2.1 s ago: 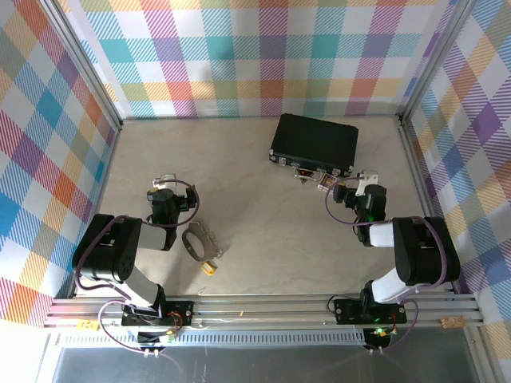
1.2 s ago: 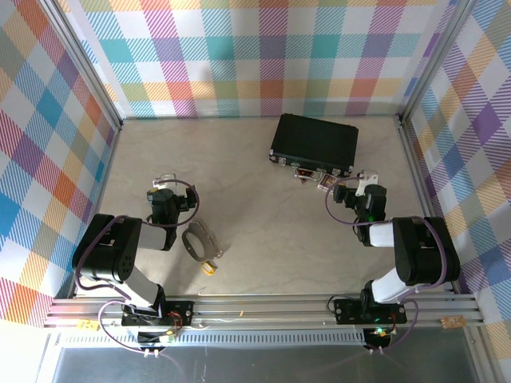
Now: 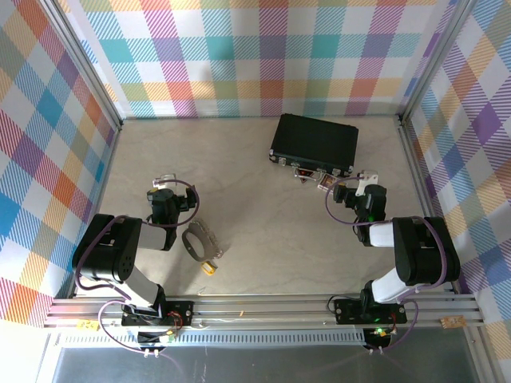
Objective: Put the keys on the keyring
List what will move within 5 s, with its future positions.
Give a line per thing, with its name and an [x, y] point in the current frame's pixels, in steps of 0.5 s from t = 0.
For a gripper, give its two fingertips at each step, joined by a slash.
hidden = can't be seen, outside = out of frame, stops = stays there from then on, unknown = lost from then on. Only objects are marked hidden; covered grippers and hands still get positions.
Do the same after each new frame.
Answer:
metal plate with keyrings: [201, 241] [201, 241] [201, 241] [201, 241] [201, 241] [201, 241] [201, 241] [201, 241] [201, 241] [203, 242] [213, 241]
robot's left gripper: [160, 189]/[187, 186] [160, 189]/[187, 186] [158, 187]/[185, 184] [162, 175]/[189, 167] [201, 227]/[226, 226] [200, 249]/[217, 246] [203, 250]/[215, 249] [206, 255]/[216, 254] [208, 255]/[219, 253] [212, 254]/[224, 252] [228, 249]/[240, 248]
robot's right gripper: [341, 184]/[368, 186] [341, 184]/[368, 186] [343, 178]/[370, 180] [329, 172]/[355, 177] [297, 221]/[322, 223] [275, 256]/[300, 250] [267, 253]/[294, 246] [268, 255]/[296, 247] [268, 252]/[296, 243] [273, 243]/[301, 232] [280, 237]/[309, 227]

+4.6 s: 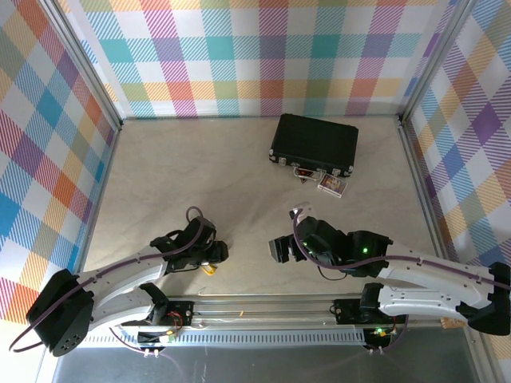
metal plate with keyrings: [203, 243] [216, 241] [227, 240] [226, 240] [226, 240] [226, 240] stops
robot's left gripper: [213, 254]/[225, 252] [232, 248]/[243, 246] [253, 234]/[264, 233] [206, 228]/[217, 224] [208, 244]/[219, 241] [216, 246]/[225, 242] [220, 244]/[229, 241] stops
robot's right gripper: [274, 242]/[302, 231] [281, 237]/[310, 227] [288, 236]/[317, 229] [262, 251]/[289, 243] [245, 246]/[268, 242] [249, 241]/[263, 241] [248, 241]/[258, 240] [251, 241]/[257, 241] stops

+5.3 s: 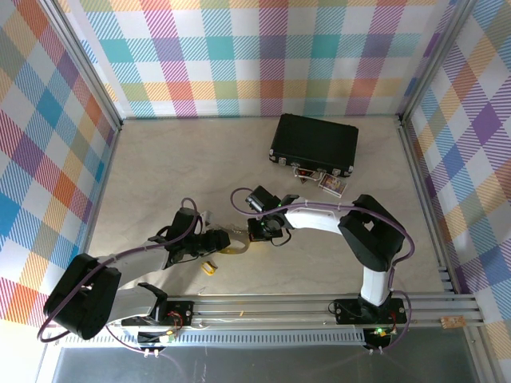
metal plate with keyrings: [231, 239] [235, 239] [240, 240] [242, 238] [241, 236] [233, 234] [234, 237] [235, 238] [235, 239] [236, 241] [235, 246]
robot's left gripper: [222, 244]/[230, 241] [224, 227]/[231, 226] [225, 216]/[228, 219] [227, 214]/[228, 219] [229, 210]/[229, 216] [224, 207]/[224, 214] [223, 206]/[224, 213] [231, 209]/[231, 216] [236, 210]/[237, 216] [236, 213]/[236, 217] [232, 217]/[232, 217]
robot's right gripper: [254, 238]/[254, 238] [254, 228]/[255, 228] [250, 222]/[251, 221] [251, 214]/[251, 213] [254, 216]/[255, 215] [240, 212]/[240, 212] [247, 214]/[247, 214] [245, 212]/[245, 212] [242, 215]/[242, 214] [240, 214]/[240, 214] [237, 216]/[237, 215]

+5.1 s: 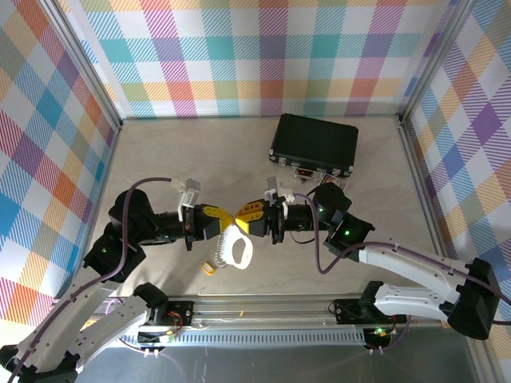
metal plate with keyrings: [235, 247] [228, 228] [233, 226] [240, 236] [240, 243] [238, 249] [236, 243] [231, 233] [234, 231] [243, 233] [252, 236]
robot's left gripper: [232, 218]/[232, 218] [223, 209]/[223, 210] [225, 213]/[225, 214] [234, 222]/[235, 223] [234, 226]/[234, 227] [235, 226]/[236, 227] [231, 219]/[236, 233] [230, 217]/[233, 230] [231, 206]/[236, 220] [238, 197]/[247, 224] [237, 206]/[241, 225]
robot's right gripper: [237, 219]/[238, 215] [257, 227]/[262, 207] [245, 230]/[248, 215] [241, 233]/[240, 223] [238, 235]/[237, 224] [235, 231]/[235, 230] [237, 228]/[237, 228] [235, 220]/[235, 220] [235, 213]/[235, 213] [253, 214]/[253, 214] [251, 222]/[251, 222]

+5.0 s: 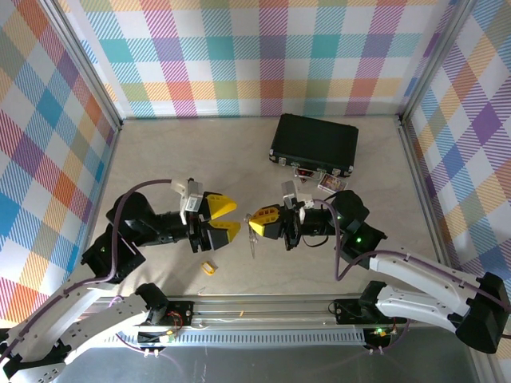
metal plate with keyrings: [252, 236] [250, 241] [248, 246] [242, 243] [244, 243] [247, 242] [237, 252] [236, 257] [244, 250] [240, 251] [250, 242]
robot's left gripper: [237, 206]/[241, 225] [242, 216]/[243, 231] [245, 220]/[245, 226] [246, 218]/[246, 222] [246, 219]/[246, 220] [245, 224]/[245, 225] [244, 229]/[244, 229] [243, 228]/[243, 230] [240, 221]/[241, 233] [241, 223]/[242, 233] [244, 222]/[245, 228]
robot's right gripper: [251, 222]/[251, 222] [249, 224]/[249, 223] [250, 221]/[249, 221] [248, 221]/[248, 220] [249, 222]/[248, 221] [259, 229]/[258, 213] [247, 233]/[247, 225] [245, 231]/[245, 230] stops

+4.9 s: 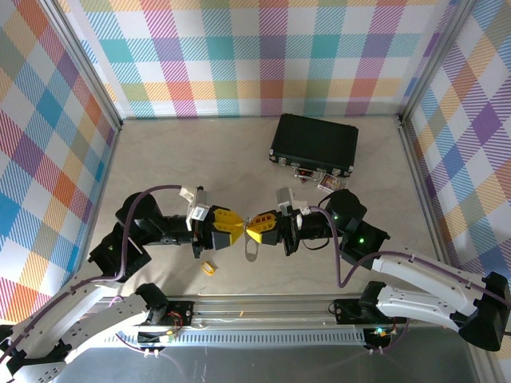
metal plate with keyrings: [251, 239] [248, 249] [242, 251] [249, 243] [244, 237] [234, 220] [222, 195] [220, 189] [210, 180] [204, 180] [201, 183]
robot's left gripper: [243, 223]/[243, 230] [246, 222]/[246, 229] [246, 226]/[246, 227] [246, 226]/[246, 226] [244, 222]/[244, 222] [235, 204]/[236, 205] [218, 177]/[219, 177] [203, 166]/[204, 166] [193, 164]/[194, 164] [190, 164]/[190, 164] [189, 164]/[189, 164]
robot's right gripper: [248, 230]/[248, 230] [250, 230]/[250, 230] [250, 230]/[250, 230] [263, 236]/[264, 218] [259, 235]/[262, 219] [249, 236]/[260, 211] [232, 250]/[243, 233] [218, 255]/[223, 243] [209, 266]/[210, 255] [204, 269]/[204, 260] [204, 267]/[204, 262]

